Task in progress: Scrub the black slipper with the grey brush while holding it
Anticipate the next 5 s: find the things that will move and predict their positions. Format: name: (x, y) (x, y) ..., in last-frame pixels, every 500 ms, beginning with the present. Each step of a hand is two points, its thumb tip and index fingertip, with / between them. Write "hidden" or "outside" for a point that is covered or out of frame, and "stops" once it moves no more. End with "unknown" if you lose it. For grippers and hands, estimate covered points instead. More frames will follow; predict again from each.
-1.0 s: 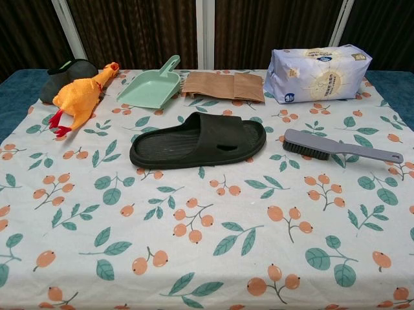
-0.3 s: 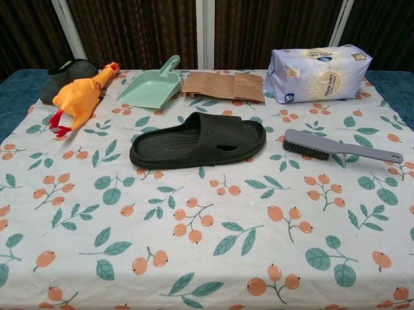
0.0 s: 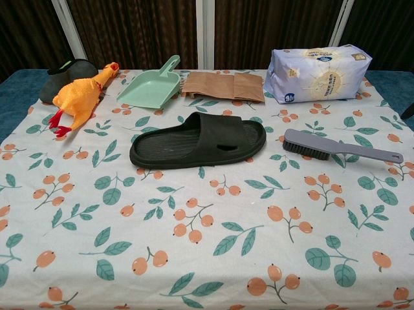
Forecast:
grey brush: (335, 147) (335, 147) (335, 147) (336, 145) (345, 138) (343, 136) (341, 116) (343, 79) (339, 62) (327, 74) (305, 81)
left robot hand: outside outside outside outside outside outside outside outside (85, 134)/(116, 68) (129, 150)/(155, 89) (150, 163)/(172, 113)
right robot hand: (413, 149)/(401, 118) (375, 178)/(359, 146) (356, 178)/(349, 160) (343, 172)/(343, 148) (343, 164)/(349, 140) (344, 156)/(353, 141) (347, 129)/(357, 134) (352, 90)/(363, 96) (350, 72)/(361, 79) (338, 83)/(349, 90) (315, 89)/(326, 96)

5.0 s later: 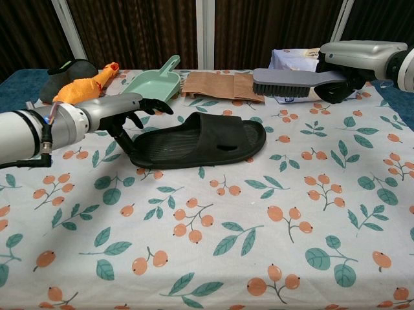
grey brush: (305, 81) (295, 92) (255, 112) (254, 120) (263, 104) (261, 119) (245, 118) (282, 113) (267, 112) (290, 113) (319, 126)
left robot hand: (150, 163)/(172, 113) (162, 168)/(178, 127) (162, 170)/(179, 129) (158, 170)/(177, 130) (160, 169)/(179, 130) (157, 170)/(176, 130) (158, 169)/(177, 130) (155, 168)/(174, 129) (153, 167)/(173, 128) (162, 158)/(176, 121) (136, 135)/(145, 87)
right robot hand: (315, 89)/(326, 96) (305, 100)/(316, 107) (267, 118)/(278, 124) (264, 127)/(275, 131) (276, 108)/(287, 115) (273, 125)/(283, 129) (261, 120)/(272, 125) (295, 114)/(306, 118) (278, 116)/(289, 122) (301, 119)/(312, 125) (329, 125)/(340, 130)

